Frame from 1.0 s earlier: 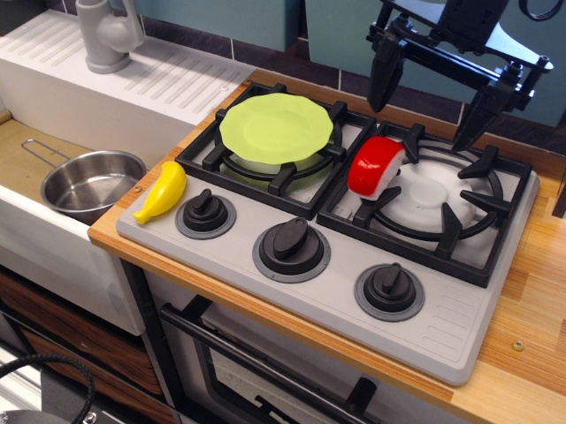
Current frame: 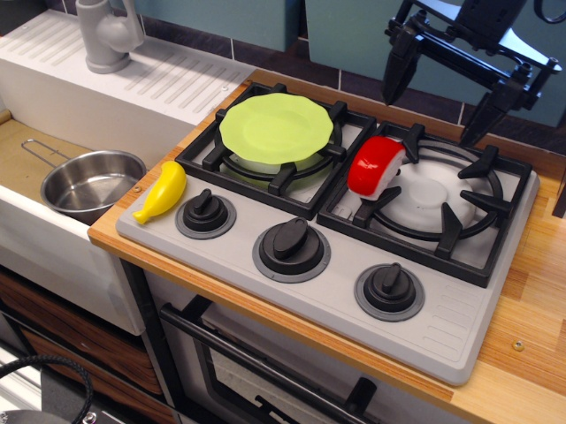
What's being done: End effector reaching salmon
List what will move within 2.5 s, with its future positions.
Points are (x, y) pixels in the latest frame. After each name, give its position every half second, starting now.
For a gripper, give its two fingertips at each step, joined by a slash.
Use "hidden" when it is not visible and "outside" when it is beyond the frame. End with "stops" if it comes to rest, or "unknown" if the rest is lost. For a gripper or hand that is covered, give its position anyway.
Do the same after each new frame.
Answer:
black robot gripper: (388, 104)/(464, 146) (350, 105)/(418, 146) (329, 108)/(394, 144) (346, 120)/(412, 156) (363, 135)/(426, 169) (361, 139)/(424, 174)

